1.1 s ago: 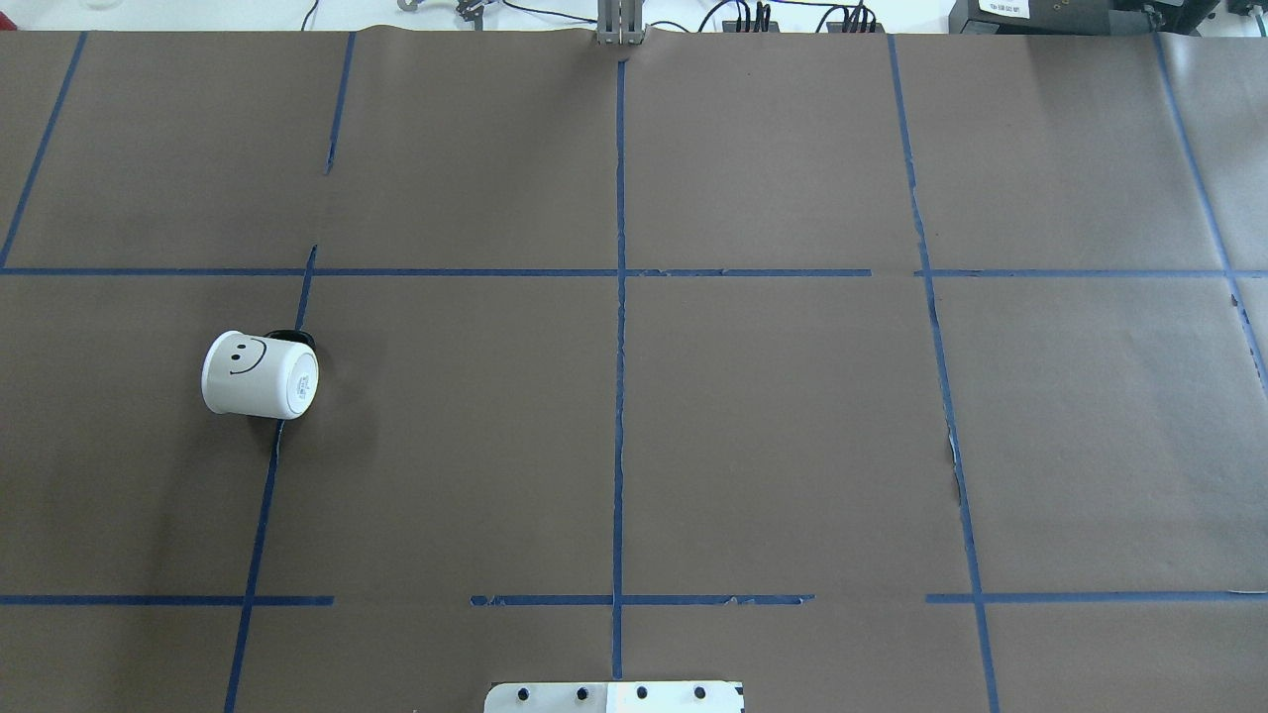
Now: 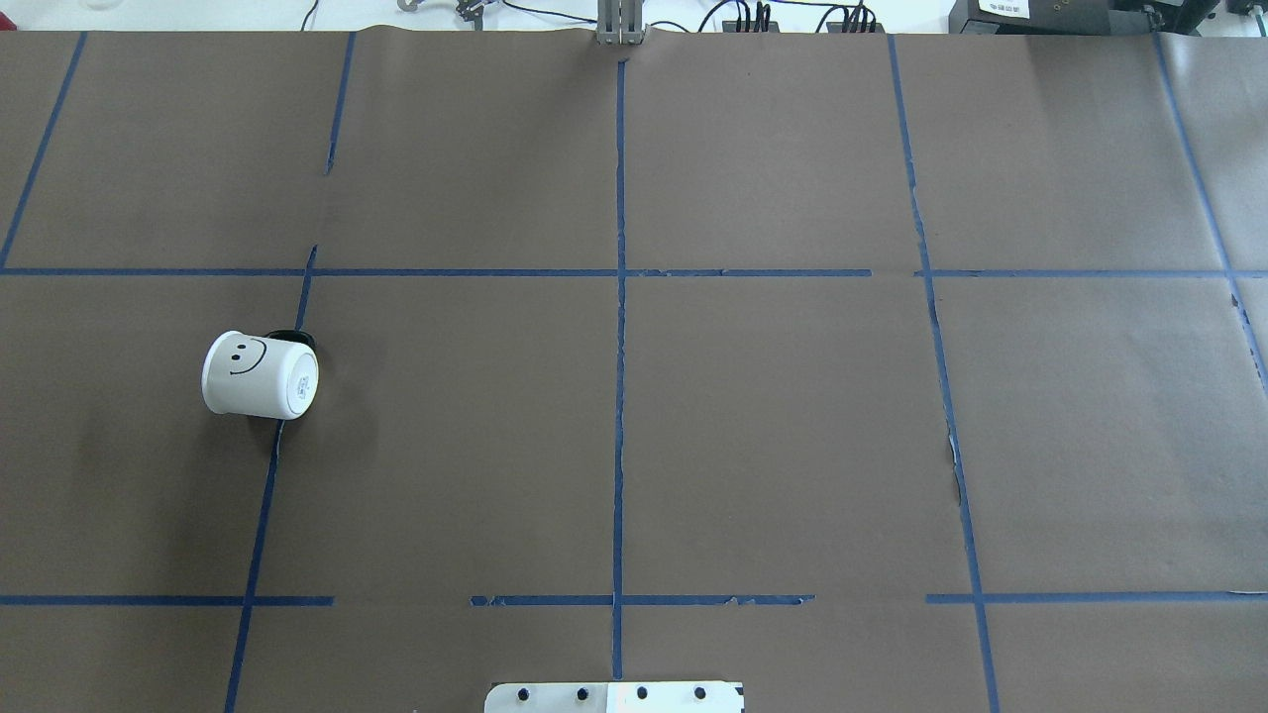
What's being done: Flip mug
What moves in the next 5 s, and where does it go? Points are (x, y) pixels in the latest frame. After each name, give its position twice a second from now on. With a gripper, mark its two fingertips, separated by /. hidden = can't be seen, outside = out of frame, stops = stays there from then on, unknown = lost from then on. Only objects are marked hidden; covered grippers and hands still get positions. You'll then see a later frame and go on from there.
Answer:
white smiley mug: (260, 374) (260, 374) (260, 374) (260, 374) (260, 374) (260, 374) (299, 379) (357, 358) (434, 312) (523, 292) (584, 316)
robot's left gripper: outside outside/(24, 303) (45, 343)/(107, 324) (159, 340)/(204, 319) (219, 349)/(249, 330) (247, 362)/(271, 345) (281, 403)/(288, 399) (372, 345)/(373, 343) (454, 303)/(458, 299) (563, 275)/(568, 271) (626, 304)/(631, 300)

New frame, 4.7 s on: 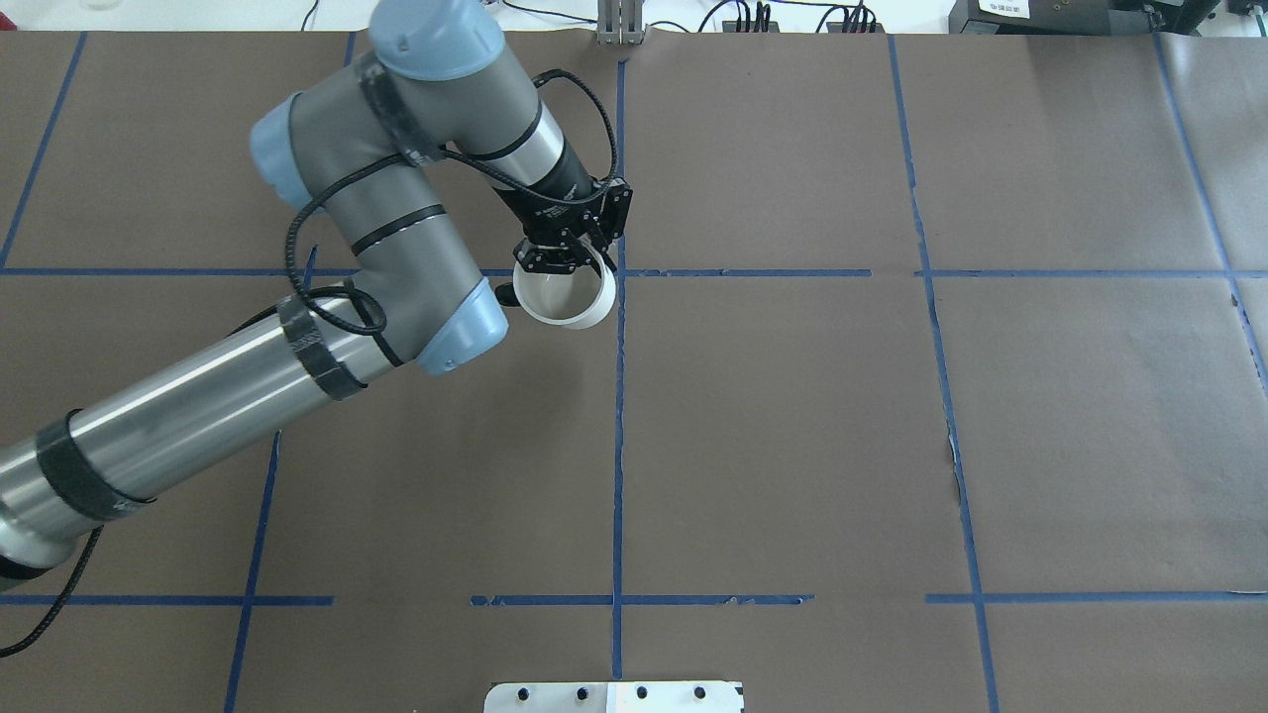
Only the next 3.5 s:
white smiley mug: (565, 285) (599, 339) (611, 349) stops
robot's left gripper: (600, 276)/(605, 272) (637, 333)/(643, 329) (641, 346)/(659, 335) (575, 294)/(645, 251) (303, 191)/(388, 170) outside outside outside

